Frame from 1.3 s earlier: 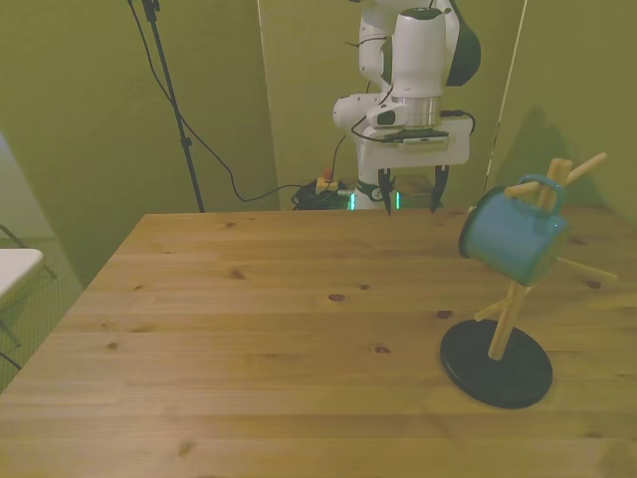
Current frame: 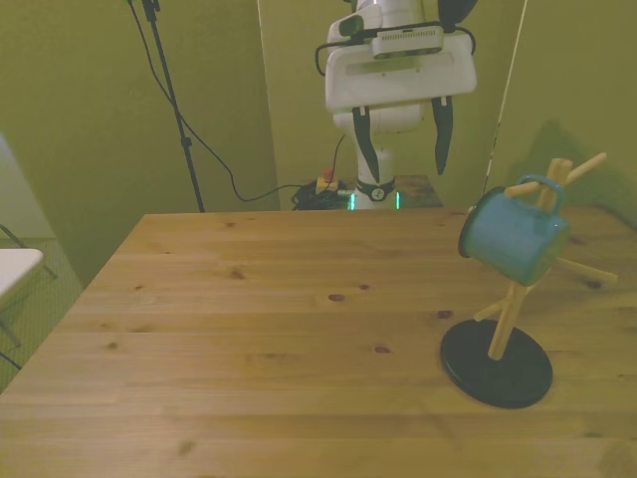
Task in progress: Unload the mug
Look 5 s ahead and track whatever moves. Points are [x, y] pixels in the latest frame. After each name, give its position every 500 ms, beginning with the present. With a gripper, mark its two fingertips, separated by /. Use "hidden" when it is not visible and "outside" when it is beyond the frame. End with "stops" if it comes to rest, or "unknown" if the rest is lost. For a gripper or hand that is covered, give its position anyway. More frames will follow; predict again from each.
blue enamel mug: [515, 233] [515, 233] [515, 233] [515, 233] [515, 233] [515, 234] [520, 235] [522, 235] [521, 228] [515, 217] [498, 226]
gripper: [380, 177]/[438, 169] [382, 235]/[447, 215] [404, 249]/[465, 222] [432, 275]/[487, 243] [438, 294]/[492, 260] [469, 305]/[518, 266] [484, 285]/[509, 263] [494, 270]/[498, 266] [497, 253]/[497, 253] [483, 242]/[483, 242] [480, 246]/[480, 246]

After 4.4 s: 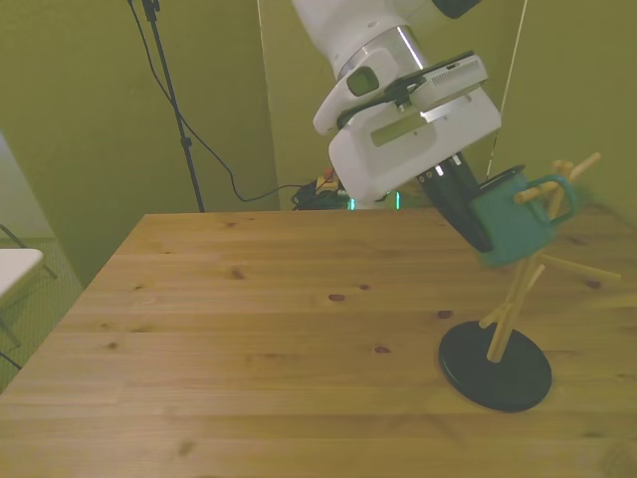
blue enamel mug: [519, 215] [501, 224] [484, 233] [387, 231] [313, 233] [339, 257] [341, 277] [341, 283] stops
gripper: [486, 242]/[486, 242] [479, 243]/[479, 243] [467, 247]/[467, 247] [332, 279]/[333, 279] [284, 236]/[284, 236] [317, 271]/[317, 271] [319, 281]/[319, 281] [320, 286]/[320, 286] [321, 288]/[321, 288] [322, 287]/[322, 287] [317, 278]/[331, 278]

